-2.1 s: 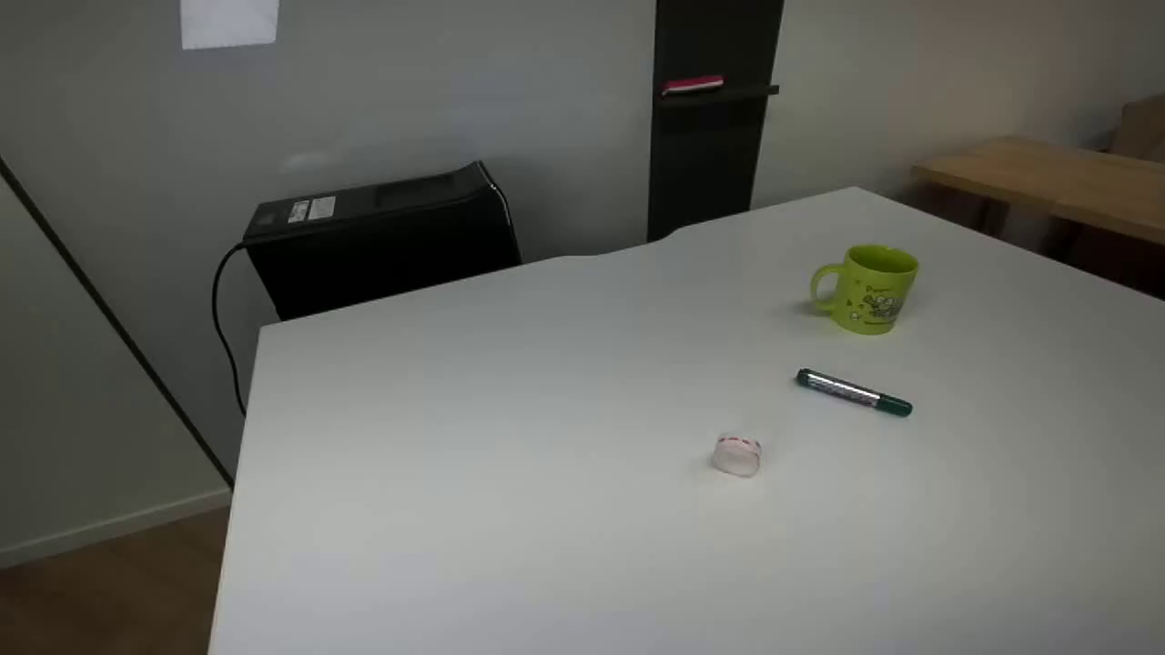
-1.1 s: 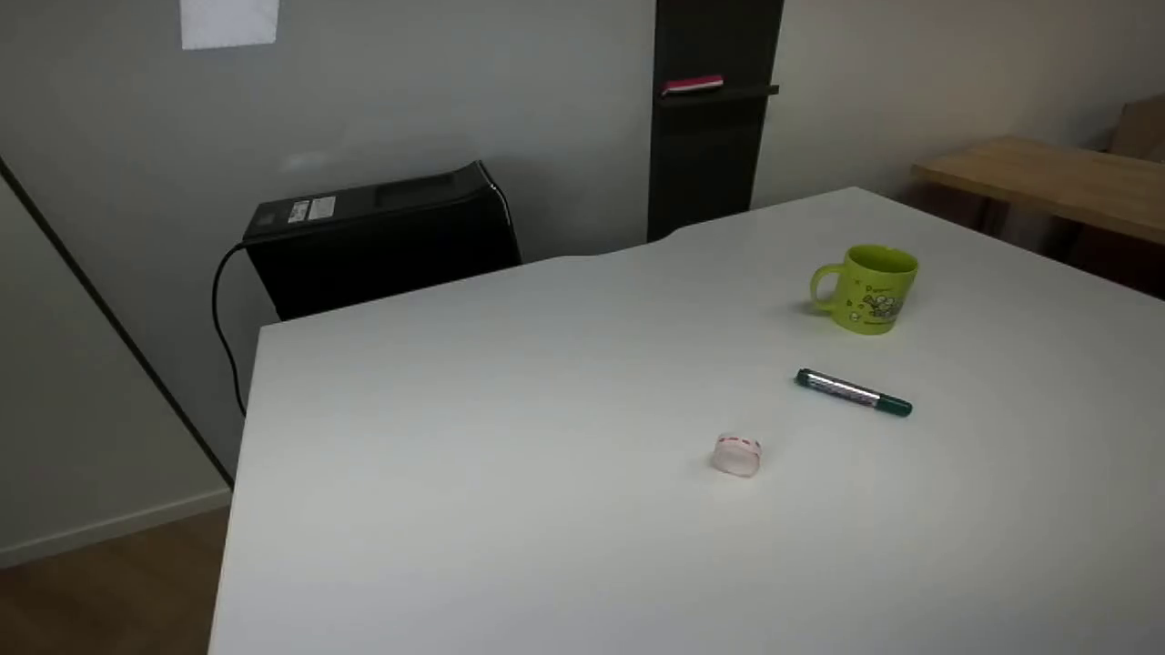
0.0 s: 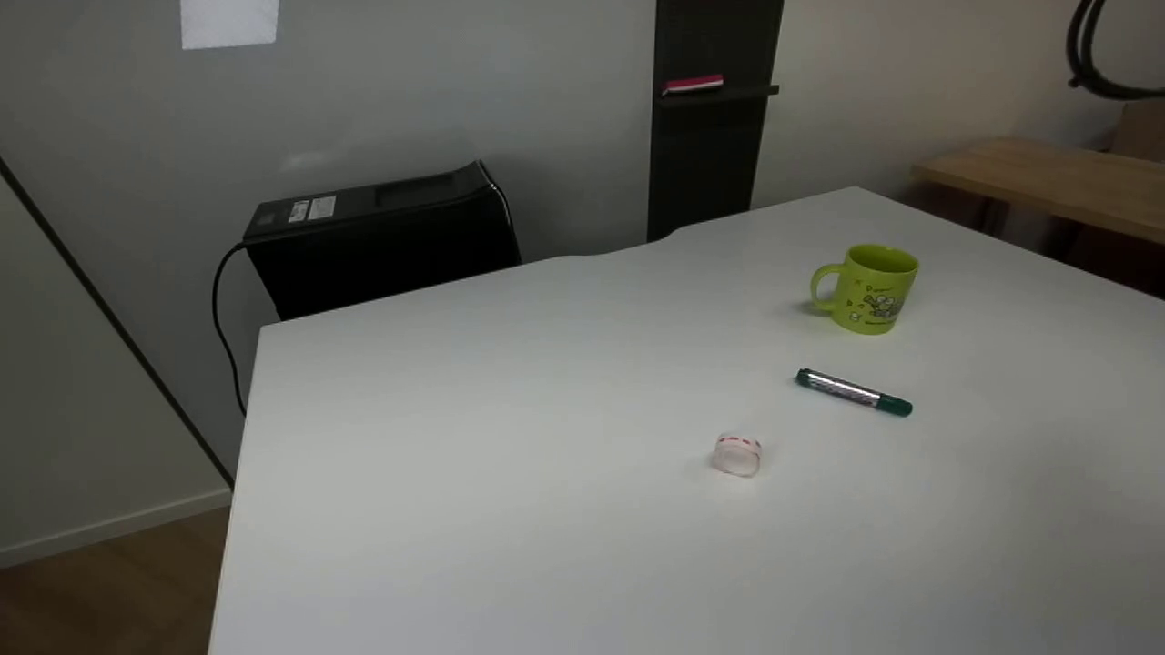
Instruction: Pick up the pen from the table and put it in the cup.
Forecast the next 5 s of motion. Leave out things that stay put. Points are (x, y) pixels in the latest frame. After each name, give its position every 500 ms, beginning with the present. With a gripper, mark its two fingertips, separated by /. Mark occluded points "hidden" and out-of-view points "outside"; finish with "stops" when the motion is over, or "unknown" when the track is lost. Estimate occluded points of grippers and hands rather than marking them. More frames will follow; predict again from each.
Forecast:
gripper: outside (1045, 363)/(1077, 442) (992, 341)/(998, 405) (955, 379)/(934, 426) (903, 371)/(876, 415) (895, 390)/(892, 442) (920, 383)/(926, 437) (923, 381)/(926, 435) (917, 381)/(917, 433) (899, 383)/(893, 431) (882, 387)/(875, 420)

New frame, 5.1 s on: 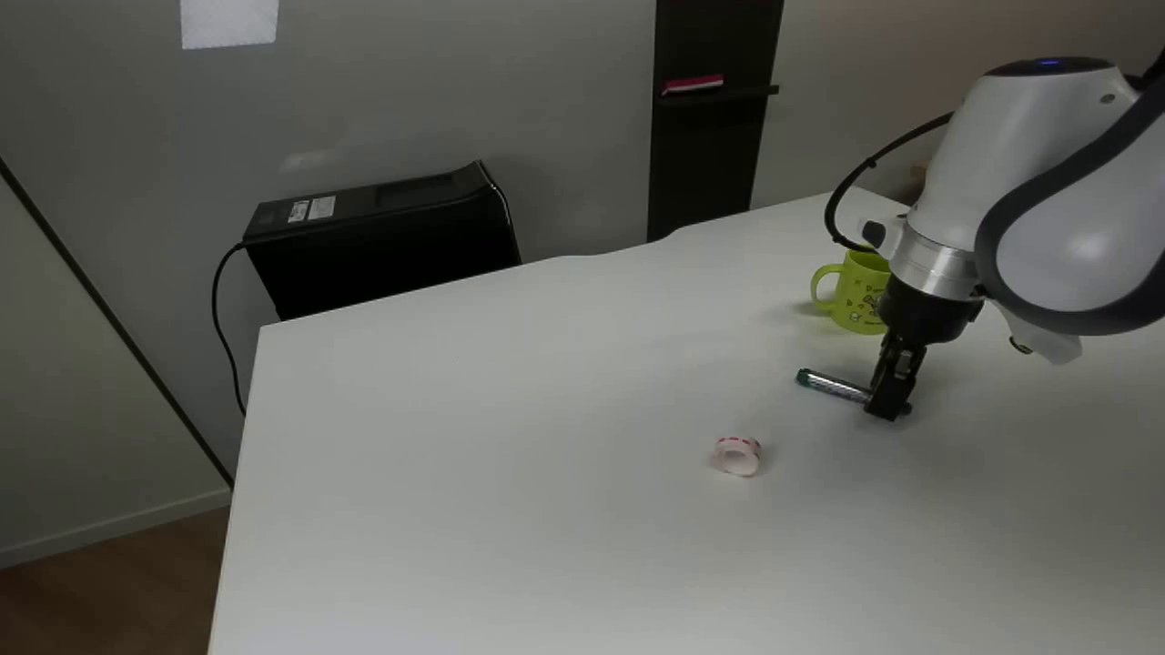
green marker pen: (854, 391) (871, 382) (890, 371) (921, 335) (952, 298) (977, 277) (970, 267) (950, 258) (939, 256) (940, 264) (924, 259)
gripper: (878, 390)/(872, 417) (883, 393)/(878, 406) (910, 382)/(905, 394) (945, 358)/(938, 369) (978, 310)/(968, 320) (1006, 286)/(994, 295) (996, 277)/(983, 285) (964, 261)/(951, 268) (966, 272)/(952, 278) (964, 281)/(949, 287) (941, 271)/(926, 275)

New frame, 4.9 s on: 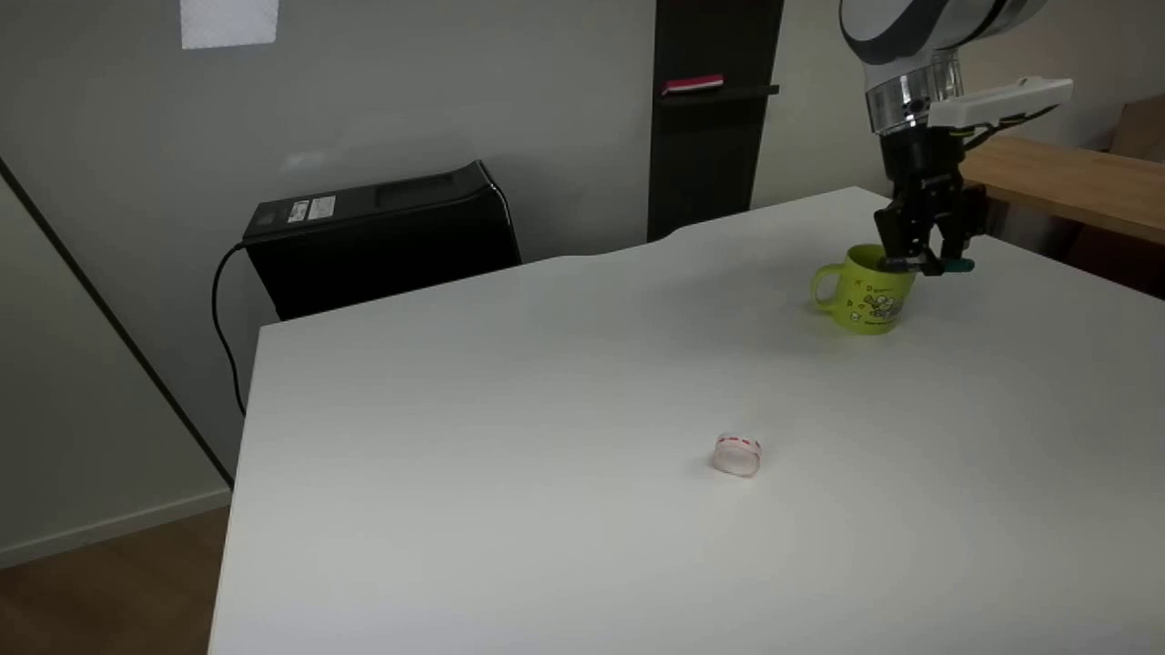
green marker pen: (927, 264) (916, 247) (936, 247) (938, 261) (926, 264) (919, 264) (921, 264) (918, 264) (899, 271) (883, 283) (881, 287)
gripper: (950, 277)/(935, 282) (934, 257)/(918, 260) (961, 260)/(943, 261) (962, 274)/(945, 275) (948, 282)/(931, 283) (940, 274)/(924, 274) (944, 282)/(928, 282) (940, 282)/(923, 283) (927, 263)/(911, 263) (938, 255)/(896, 254) (900, 197)/(851, 205)

